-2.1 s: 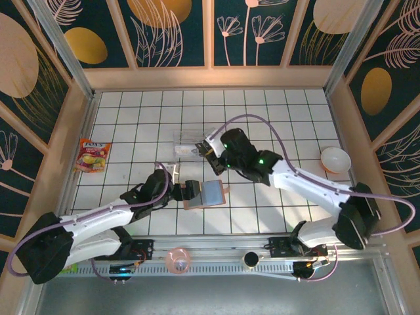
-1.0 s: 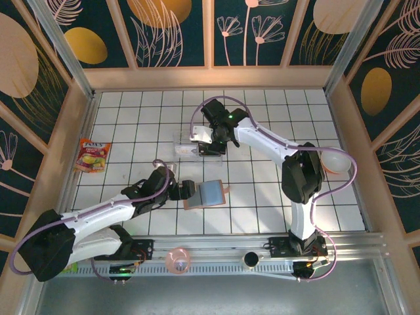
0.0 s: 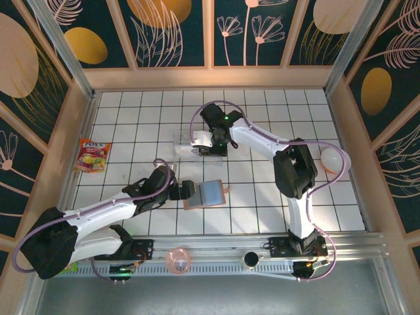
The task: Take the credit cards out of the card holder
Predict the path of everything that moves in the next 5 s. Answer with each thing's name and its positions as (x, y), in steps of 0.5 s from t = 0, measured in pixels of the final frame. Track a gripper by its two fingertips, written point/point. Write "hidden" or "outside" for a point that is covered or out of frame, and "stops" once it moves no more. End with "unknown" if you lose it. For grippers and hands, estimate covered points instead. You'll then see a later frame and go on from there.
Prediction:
robot's left gripper: (170, 188)/(191, 187) (170, 188)/(191, 186) (163, 187)/(183, 183) (161, 189)/(179, 185) (159, 193)/(177, 188) (168, 194)/(176, 192) (184, 190)/(184, 190) (197, 189)/(198, 189) (211, 193)/(213, 193) (189, 191)/(192, 191) (188, 192)/(189, 192)
robot's right gripper: (213, 150)/(213, 150) (208, 148)/(209, 142) (199, 148)/(204, 143) (187, 199)/(193, 194) (188, 201)/(194, 195) (191, 197)/(191, 197) (194, 194)/(194, 194) (200, 187)/(207, 184) (215, 185)/(219, 184) (210, 194)/(211, 194) (214, 194)/(216, 194)

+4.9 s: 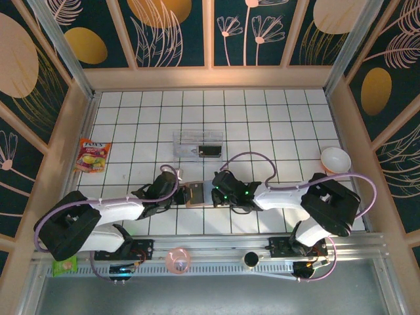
black credit card: (196, 194) (196, 194) (196, 193) (197, 193) (198, 192) (202, 192) (207, 192) (210, 192) (209, 192) (209, 192) (208, 183)
robot's left gripper: (188, 193)/(190, 192) (188, 192)/(189, 192) (188, 192)/(189, 192) (190, 192)/(190, 192) (190, 191)/(190, 191) (190, 191)/(190, 191) (190, 191)/(190, 191) (196, 185)/(196, 185) (202, 191)/(202, 191) stops
robot's right gripper: (215, 195)/(216, 195) (196, 191)/(200, 191) (203, 193)/(205, 193) (202, 193)/(205, 194) (204, 193)/(204, 193) (214, 193)/(214, 193) (217, 191)/(217, 191) (215, 192)/(215, 192) (215, 193)/(215, 193) (208, 191)/(212, 191) (211, 188)/(211, 188)

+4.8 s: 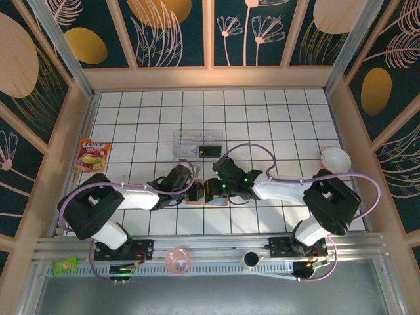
black credit card: (209, 191) (208, 171) (202, 139) (201, 140) (210, 150) stops
robot's left gripper: (204, 191)/(204, 191) (203, 191)/(205, 191) (183, 181)/(202, 181) (172, 183)/(193, 181) (169, 182)/(190, 180) (168, 182)/(189, 180) (169, 182)/(189, 180) (169, 182)/(189, 180) (155, 161)/(176, 155) (130, 135)/(153, 129) (107, 144)/(130, 137)
robot's right gripper: (211, 190)/(211, 190) (212, 171)/(212, 171) (206, 144)/(206, 144) (206, 142)/(206, 142) (211, 147)/(211, 147) (211, 147)/(211, 147) (211, 150)/(211, 150) (206, 147)/(207, 141) (205, 125)/(214, 118) (224, 140)/(246, 138) (242, 135)/(266, 136)

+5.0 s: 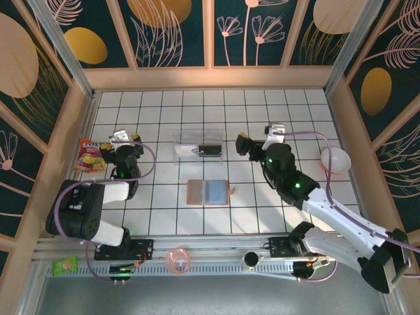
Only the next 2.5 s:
robot's right gripper: (242, 135)/(267, 135) (261, 128)/(287, 129) (290, 139)/(312, 145) (285, 143)/(307, 147) stops

